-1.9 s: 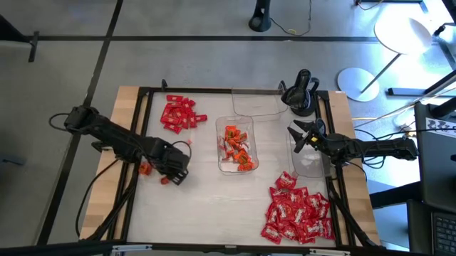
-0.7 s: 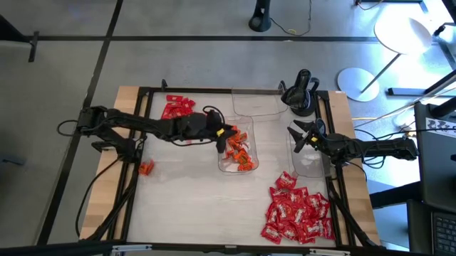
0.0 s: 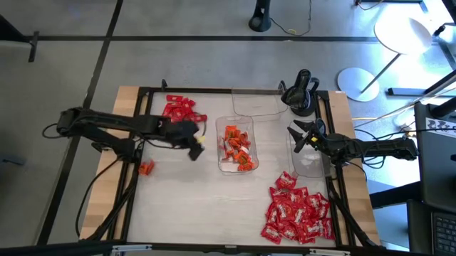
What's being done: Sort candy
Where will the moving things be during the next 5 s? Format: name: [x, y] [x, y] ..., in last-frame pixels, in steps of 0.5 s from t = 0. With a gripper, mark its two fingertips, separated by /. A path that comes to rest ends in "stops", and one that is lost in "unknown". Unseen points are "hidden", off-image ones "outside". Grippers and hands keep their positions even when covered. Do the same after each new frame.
orange candy: [149, 167] [149, 167] [149, 167] [149, 167] [149, 167] hidden hidden hidden hidden [237, 152] [237, 152]
robot's left gripper: [199, 142]/[204, 149] [158, 153]/[167, 160] [150, 157]/[160, 163] [146, 160]/[155, 167] [150, 165]/[157, 173] [152, 167]/[154, 169] [174, 169]/[176, 170] [222, 154]/[223, 156] [234, 136]/[236, 142] [196, 148]/[201, 157] [171, 162]/[175, 172]

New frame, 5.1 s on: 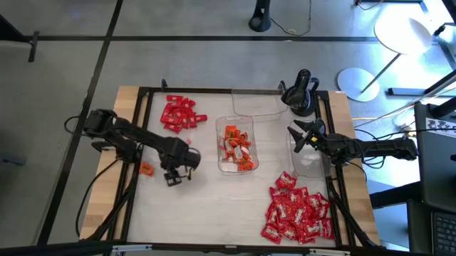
orange candy: [146, 169] [146, 169] [145, 169] [149, 170] [187, 165] [228, 140] [236, 126] [236, 130] stops
robot's left gripper: [166, 165]/[169, 175] [145, 167]/[147, 177] [144, 168]/[146, 176] [151, 171]/[151, 173] [184, 166]/[184, 168] [235, 137]/[236, 139] [239, 125]/[240, 128] [235, 118]/[240, 126] [199, 103]/[208, 110] [183, 107]/[193, 111] [188, 113]/[198, 114]

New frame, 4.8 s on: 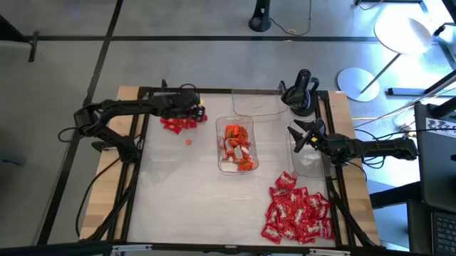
red candy bar: [192, 120] [192, 120] [192, 120] [192, 121] [209, 116] [223, 118] [234, 119] [236, 120] [239, 121] [240, 117] [244, 100]
robot's left gripper: [186, 110]/[196, 113] [188, 116]/[198, 118] [190, 119]/[199, 120] [193, 120]/[198, 121] [207, 114]/[211, 116] [225, 117]/[228, 121] [236, 118]/[239, 122] [240, 119]/[244, 122] [241, 120]/[244, 124] [223, 109]/[229, 117] [199, 126]/[206, 132]
robot's right gripper: [288, 127]/[294, 121] [288, 127]/[294, 121] [288, 127]/[294, 121] [288, 127]/[294, 121] [289, 127]/[292, 120] [284, 131]/[286, 123] [256, 134]/[260, 126] [233, 131]/[238, 123] [235, 125]/[236, 123] [237, 118]/[238, 117] [243, 100]/[244, 99]

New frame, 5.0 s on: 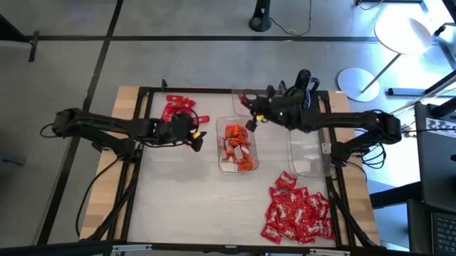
red candy bar: [244, 100] [259, 86] [267, 88] [265, 94] [264, 100] [268, 100] stops
red candy bar: [202, 119] [202, 119] [202, 119] [202, 119] [202, 119] [202, 119] [202, 119] [202, 119] [203, 121] [212, 126] [218, 133]
robot's left gripper: [199, 126]/[206, 132] [199, 128]/[206, 133] [198, 127]/[205, 132] [198, 126]/[205, 132] [198, 126]/[205, 132] [194, 114]/[202, 119] [197, 110]/[202, 116] [198, 117]/[202, 124] [200, 121]/[202, 125] [211, 123]/[212, 125] [218, 133]/[219, 136]
robot's right gripper: [243, 100]/[244, 99] [261, 88]/[262, 87] [269, 93]/[270, 92] [265, 99]/[266, 97] [259, 97]/[264, 90] [240, 132]/[242, 122] [237, 145]/[237, 135] [237, 146]/[238, 136] [238, 147]/[238, 137] [233, 139]/[235, 128] [221, 139]/[221, 128]

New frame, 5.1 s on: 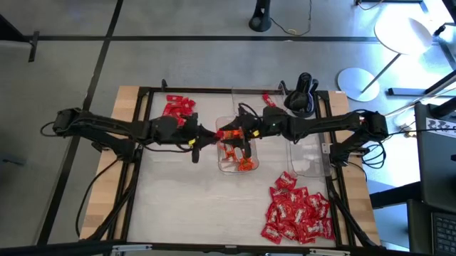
red candy bar: [218, 135] [226, 161] [227, 161] [227, 161] [227, 161] [227, 155] [228, 143] [232, 131] [241, 115] [254, 100] [258, 97]
robot's left gripper: [219, 135]/[219, 137] [218, 138]/[219, 141] [215, 140]/[216, 145] [210, 148]/[212, 153] [210, 148]/[211, 153] stops
robot's right gripper: [221, 140]/[220, 129] [219, 141]/[218, 133] [231, 154]/[229, 142] [227, 160]/[225, 149] [228, 159]/[227, 152] [225, 154]/[225, 153] [226, 147]/[226, 147] [232, 130]/[232, 130] [242, 112]/[242, 112] [258, 95]/[258, 95] [260, 89]/[260, 89]

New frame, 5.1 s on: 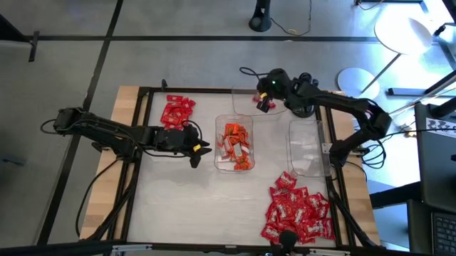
red candy bar: [258, 97] [255, 103] [252, 108] stops
red candy bar: [185, 122] [185, 122] hidden hidden hidden [185, 122] [185, 122] [185, 122] [185, 122] hidden [202, 142]
robot's left gripper: [210, 145]/[211, 149] [210, 145]/[211, 149] [209, 141]/[211, 145] [199, 109]/[204, 113] [179, 115]/[190, 118] [179, 118]/[190, 120] [180, 119]/[187, 121] [181, 119]/[186, 120] [186, 118]/[190, 119] [197, 124]/[201, 125] [203, 143]/[206, 146]
robot's right gripper: [259, 90]/[259, 90] [256, 95]/[256, 94] [249, 99]/[253, 91] [231, 145]/[230, 134] [223, 155]/[222, 144] [222, 155]/[221, 144] [223, 155]/[222, 144] [223, 156]/[222, 144] [224, 155]/[223, 144] [234, 150]/[231, 139] [229, 142]/[228, 131]

